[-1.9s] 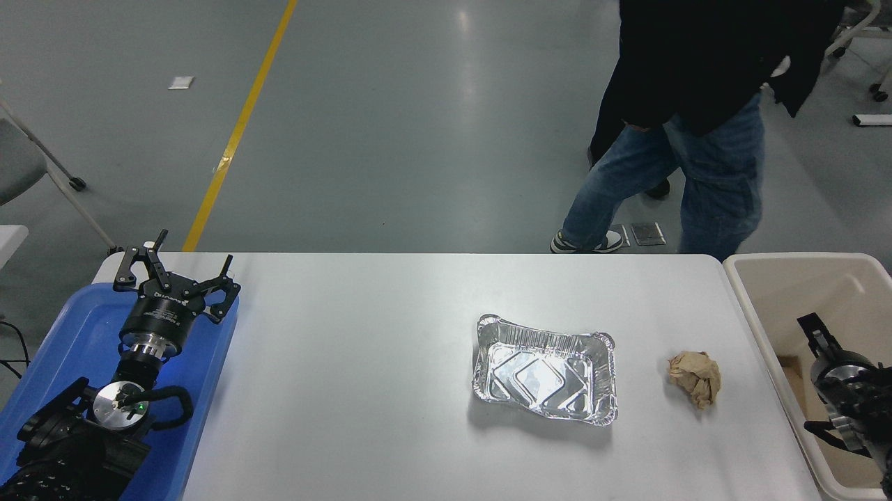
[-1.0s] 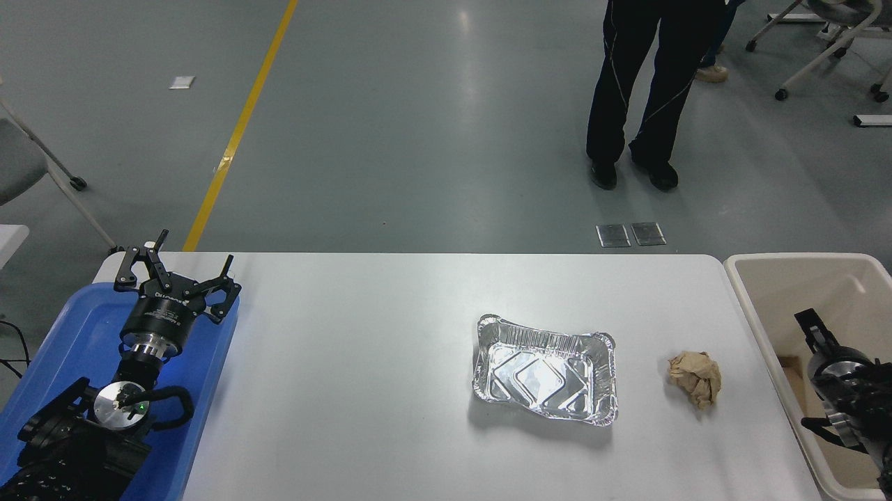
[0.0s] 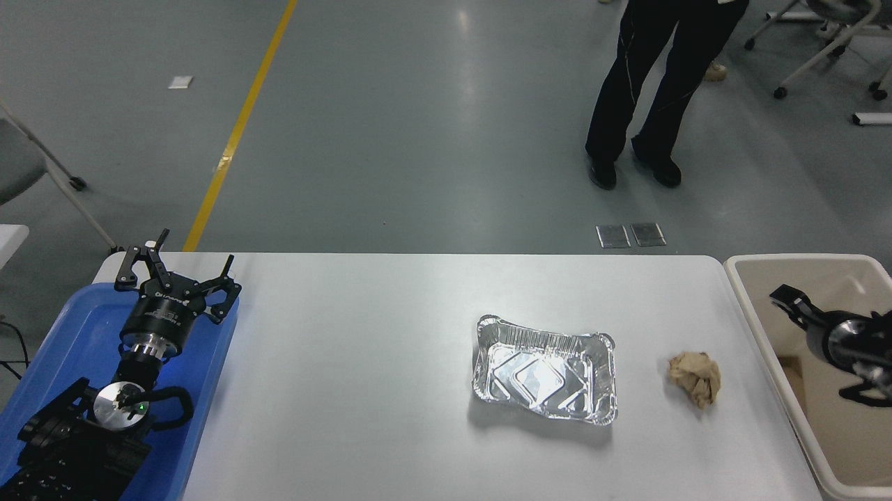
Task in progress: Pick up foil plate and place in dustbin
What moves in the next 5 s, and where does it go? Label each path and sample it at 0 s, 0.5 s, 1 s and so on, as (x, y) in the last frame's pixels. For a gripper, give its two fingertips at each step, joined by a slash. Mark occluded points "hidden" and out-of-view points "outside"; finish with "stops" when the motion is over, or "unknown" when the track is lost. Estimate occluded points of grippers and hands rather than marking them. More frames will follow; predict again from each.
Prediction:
robot's right gripper: (786, 304)/(828, 347) (716, 293)/(770, 324) (700, 265)/(757, 294) (677, 233)/(736, 263) (635, 248)/(707, 266) (627, 238)/(709, 251) (622, 227)/(706, 239) (606, 272)/(682, 286) (596, 331)/(661, 341) (582, 365)/(638, 375) (583, 376)/(627, 385)

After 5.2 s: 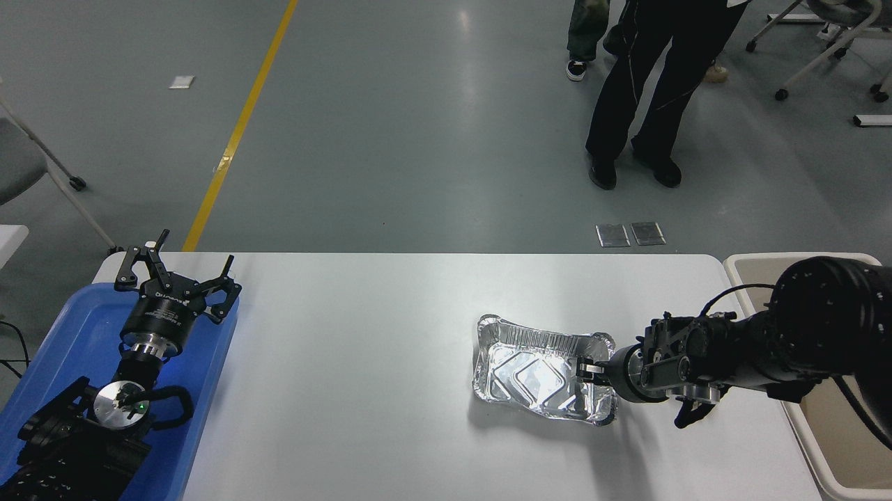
aluminium foil tray: (544, 370) (541, 362) (547, 337) (557, 285) (565, 230) (616, 208) (729, 195) (797, 236) (834, 306) hidden hidden
robot's right gripper: (599, 380)/(603, 381) (603, 374)/(603, 374) (611, 352)/(611, 352) (634, 294)/(634, 294) (647, 239)/(647, 239) (688, 215)/(688, 215) (784, 213)/(784, 213) (874, 277)/(874, 277) outside outside (842, 323)/outside

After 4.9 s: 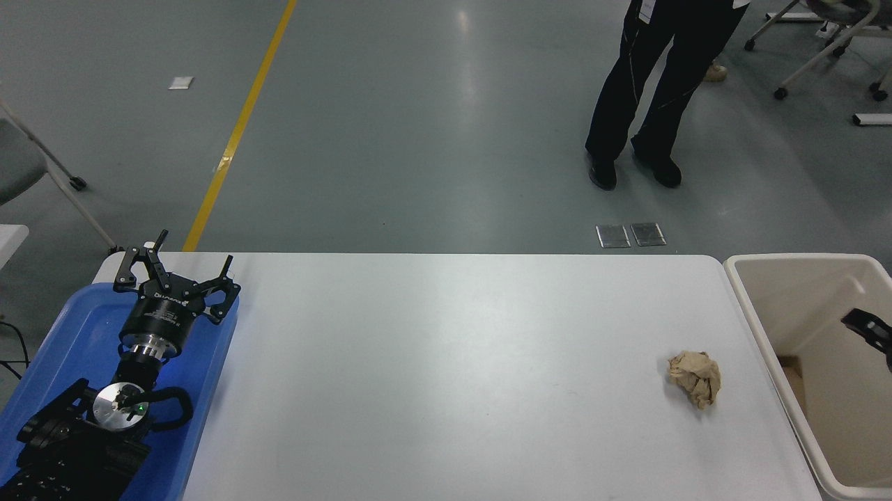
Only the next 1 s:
robot's right gripper: (869, 333)/outside (717, 303)/(768, 333) (641, 306)/(706, 321)

